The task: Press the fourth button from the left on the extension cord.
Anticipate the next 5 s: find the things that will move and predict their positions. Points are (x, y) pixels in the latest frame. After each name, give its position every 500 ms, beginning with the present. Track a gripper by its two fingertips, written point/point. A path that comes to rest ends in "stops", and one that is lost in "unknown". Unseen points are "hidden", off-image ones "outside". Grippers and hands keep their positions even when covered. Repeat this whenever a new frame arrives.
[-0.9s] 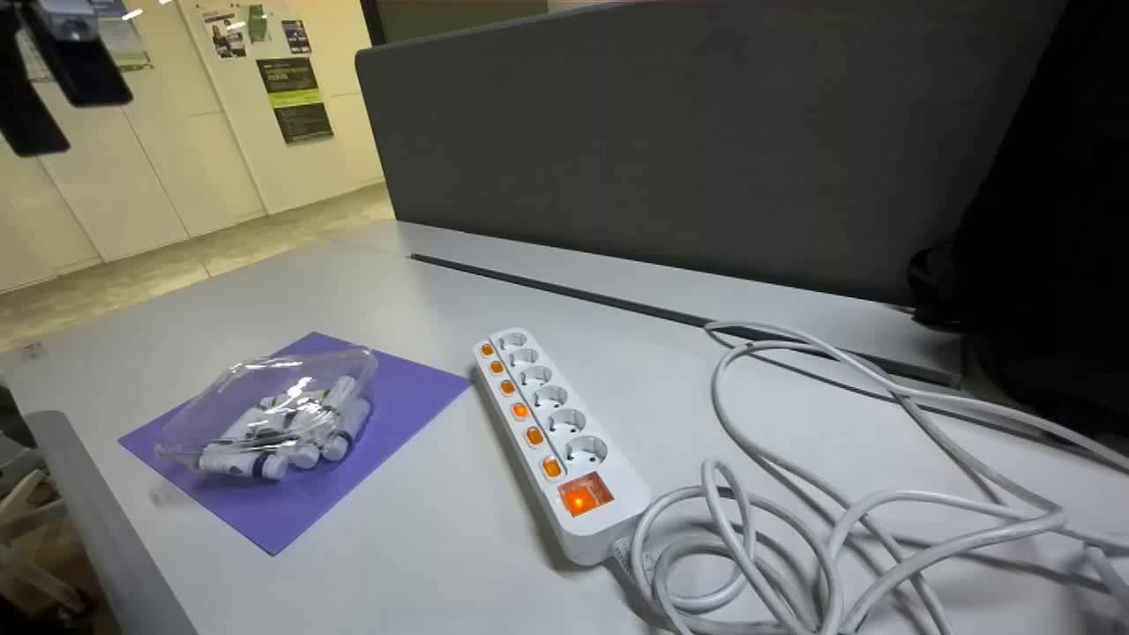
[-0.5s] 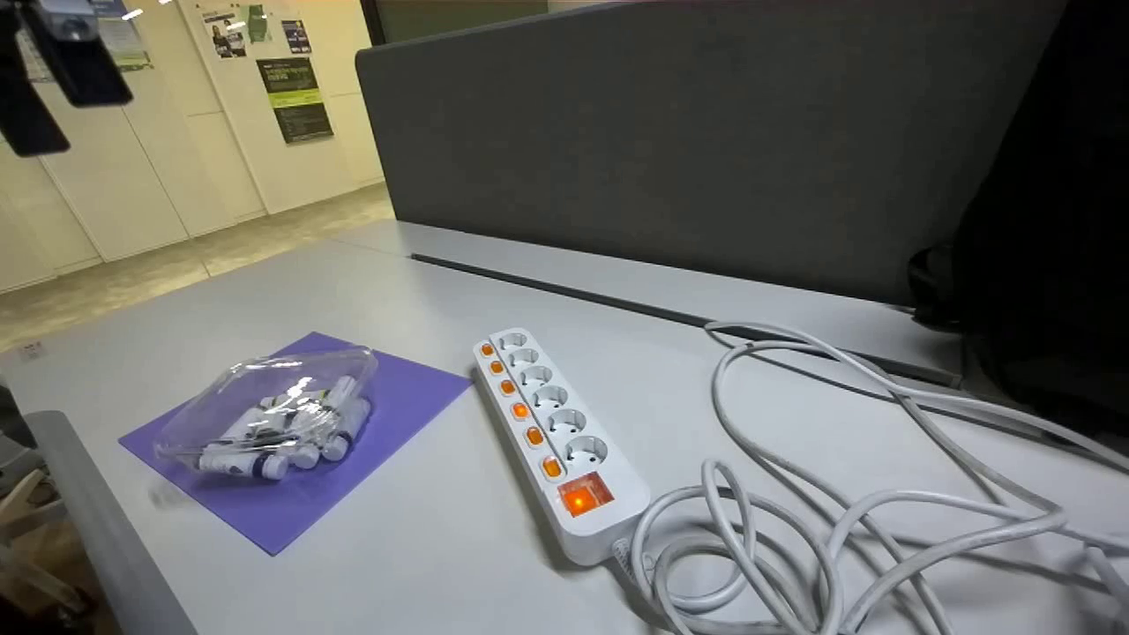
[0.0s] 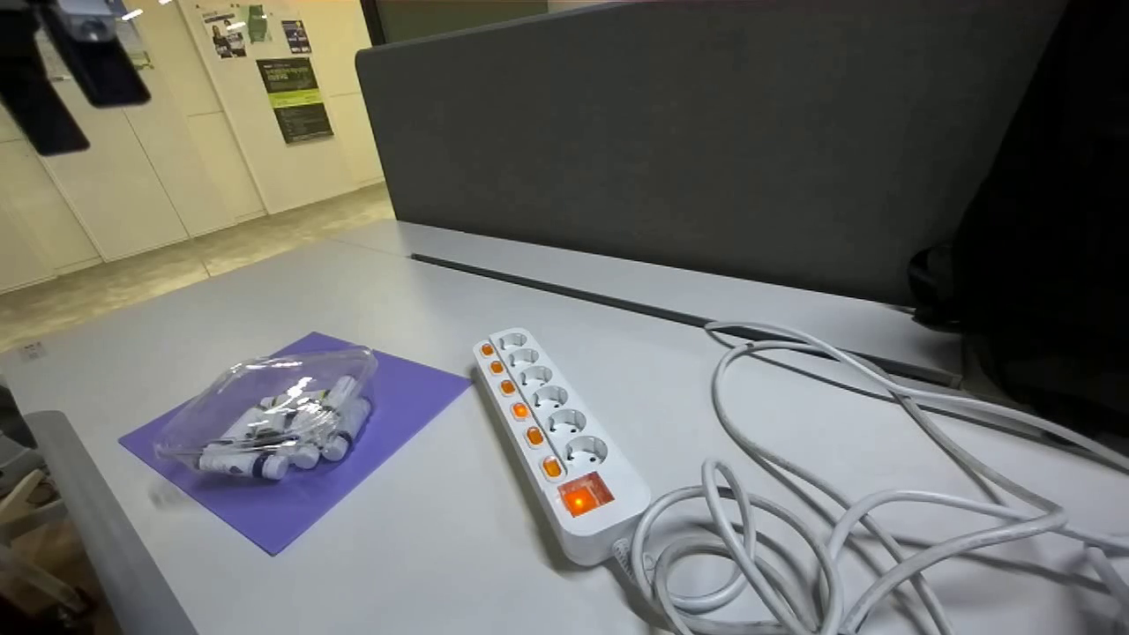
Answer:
gripper: (126, 98)/(70, 144) (317, 169)/(257, 188) (479, 287)/(409, 278) (540, 314)/(508, 308) (523, 337)/(522, 337) (521, 343)/(521, 343) (521, 352)/(520, 352) (516, 370)/(515, 369) (510, 380)/(510, 380) (508, 393)/(508, 393) (510, 397)/(509, 396)

